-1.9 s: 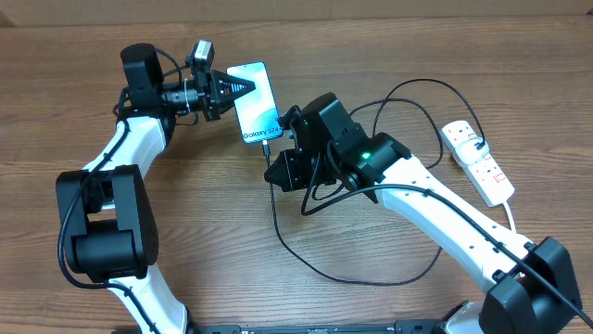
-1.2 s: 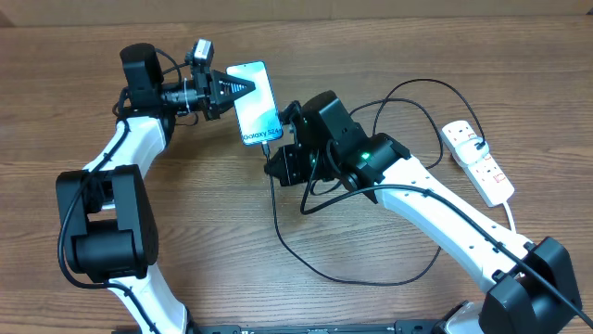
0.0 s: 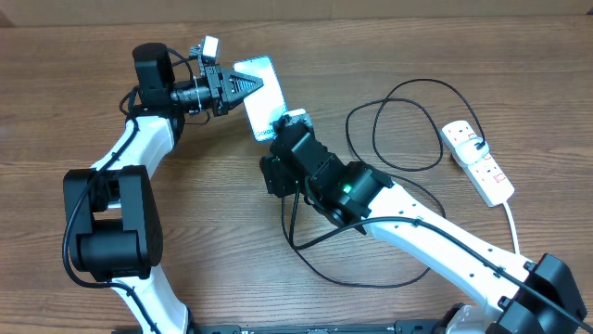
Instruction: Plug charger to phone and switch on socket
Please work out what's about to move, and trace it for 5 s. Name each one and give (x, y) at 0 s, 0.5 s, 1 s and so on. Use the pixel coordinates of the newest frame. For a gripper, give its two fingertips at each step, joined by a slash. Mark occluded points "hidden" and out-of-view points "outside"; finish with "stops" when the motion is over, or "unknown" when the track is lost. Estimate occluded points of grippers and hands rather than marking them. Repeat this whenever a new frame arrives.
blue-screen Galaxy smartphone: (262, 98) (263, 102) (259, 102) (269, 104) (267, 103) (265, 102) (261, 101) (261, 105) (283, 116) (293, 146) (278, 175)
black charging cable: (379, 183) (378, 183) (376, 183) (380, 184) (379, 184) (378, 184) (377, 184) (376, 184) (383, 189) (386, 196) (380, 200)
robot's left gripper: (262, 83)/(262, 82) (263, 86)/(263, 85) (260, 85)/(260, 85) (269, 86)/(269, 86) (269, 86)/(269, 86) (269, 87)/(269, 87) (264, 85)/(264, 85) (264, 90)/(264, 90) (275, 95)/(275, 95) (303, 145)/(304, 145) (275, 160)/(275, 159)
robot's right gripper: (267, 164)/(296, 155) (272, 159)/(281, 156) (269, 151)/(270, 151) (260, 177)/(288, 166) (274, 175)/(291, 169) (280, 161)/(280, 161) (272, 157)/(273, 157) (269, 161)/(269, 161) (262, 161)/(287, 155) (298, 149)/(345, 143) (298, 148)/(345, 142)

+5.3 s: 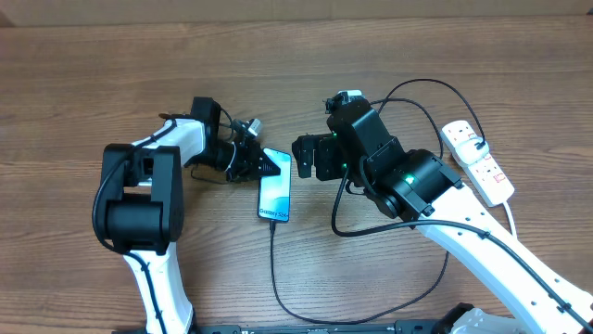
robot's left gripper: (279, 173)/(280, 172) (274, 178)/(282, 173) (268, 178)/(279, 173) (265, 178)/(279, 174) (261, 176)/(276, 173) (260, 176)/(275, 173) (258, 176)/(275, 173) (253, 177)/(276, 172) (220, 146)/(245, 144) (184, 87)/(212, 86) (153, 98)/(185, 92)
robot's right gripper: (298, 149)/(346, 142) (297, 147)/(345, 141) (295, 144)/(342, 138) (295, 144)/(342, 138) (295, 144)/(342, 138) (295, 144)/(342, 138) (295, 144)/(342, 138) (294, 143)/(341, 137) (323, 155)/(323, 155) (457, 162)/(457, 162) (487, 163)/(487, 163)

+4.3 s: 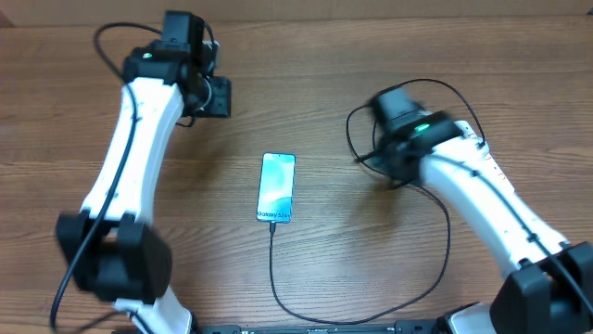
robot's left gripper: (203, 108)/(228, 107) (163, 75)/(193, 72) (114, 134)/(156, 124) (69, 180)/(136, 157) (73, 177)/(139, 154) (78, 186)/(143, 164) (92, 233)/(155, 214) (93, 238)/(156, 219) stops
robot's right gripper: (394, 166)/(394, 166) (489, 164)/(489, 164) (490, 163)/(490, 163) (498, 163)/(498, 163) (504, 148)/(504, 148) (500, 150)/(500, 150) (491, 154)/(491, 154) stops

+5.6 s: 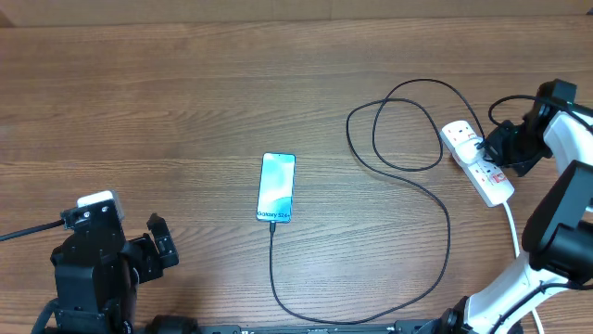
robot's left gripper: (93, 238)/(156, 219) (93, 238)/(156, 219) (93, 238)/(156, 219) (93, 238)/(156, 219) (93, 238)/(156, 219) (93, 238)/(156, 219) (93, 238)/(156, 219) (93, 238)/(156, 219) (133, 203)/(183, 189) (143, 198)/(194, 195) (144, 198)/(195, 196)
robot's right gripper: (486, 159)/(486, 159) (489, 165)/(489, 165) (529, 140)/(588, 166) (509, 185)/(569, 203) (471, 180)/(524, 182) (443, 180)/(488, 182) (438, 184)/(481, 188) stops

